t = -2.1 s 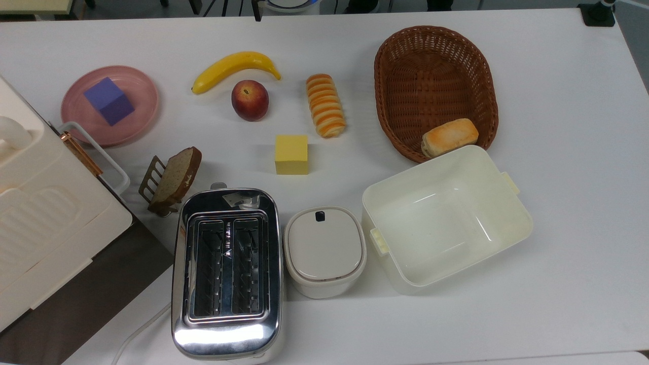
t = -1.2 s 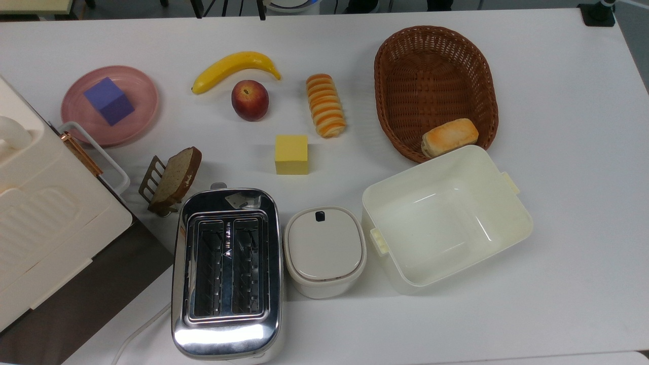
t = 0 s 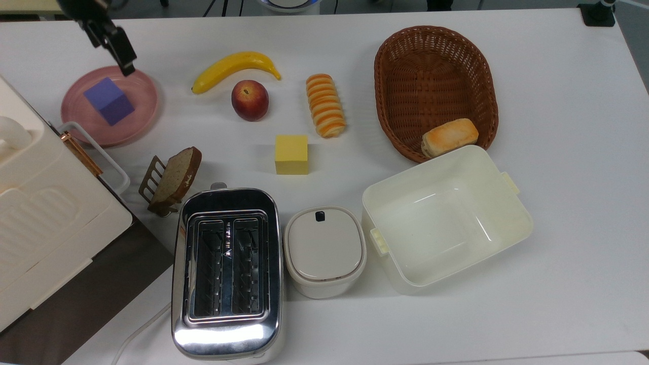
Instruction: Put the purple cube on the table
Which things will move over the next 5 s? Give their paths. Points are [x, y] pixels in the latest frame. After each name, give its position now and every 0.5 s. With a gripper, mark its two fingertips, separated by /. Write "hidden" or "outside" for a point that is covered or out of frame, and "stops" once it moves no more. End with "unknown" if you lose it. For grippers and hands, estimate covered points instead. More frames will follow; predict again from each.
gripper: [101, 44]/[128, 70] [88, 60]/[112, 89] [87, 76]/[112, 103] [89, 78]/[115, 104] [87, 74]/[113, 101] [88, 78]/[114, 105] [89, 80]/[115, 106] [88, 80]/[114, 106] [84, 77]/[110, 104] [84, 76]/[110, 103] [89, 90]/[116, 116]

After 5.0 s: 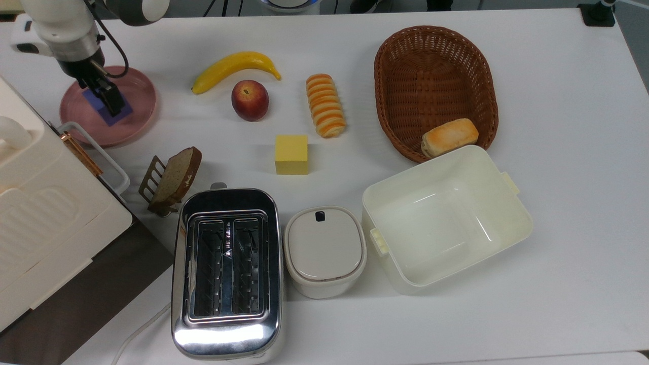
purple cube: [107, 101] [107, 101] [107, 101] [112, 106] [137, 116] [166, 123] [172, 122] [208, 122] [220, 127] [207, 135] [205, 137]
pink plate: [109, 106] [109, 106] [109, 106] [109, 106] [121, 114] [143, 127] stops
gripper: [88, 89]/[115, 115] [91, 92]/[118, 118] [91, 92]/[116, 116] [94, 97]/[112, 113] [138, 122]/[159, 137] [147, 116]/[168, 131] [158, 117]/[180, 132] [192, 117]/[216, 131] [208, 123]/[233, 136] [203, 119]/[241, 139] [196, 101]/[237, 124]

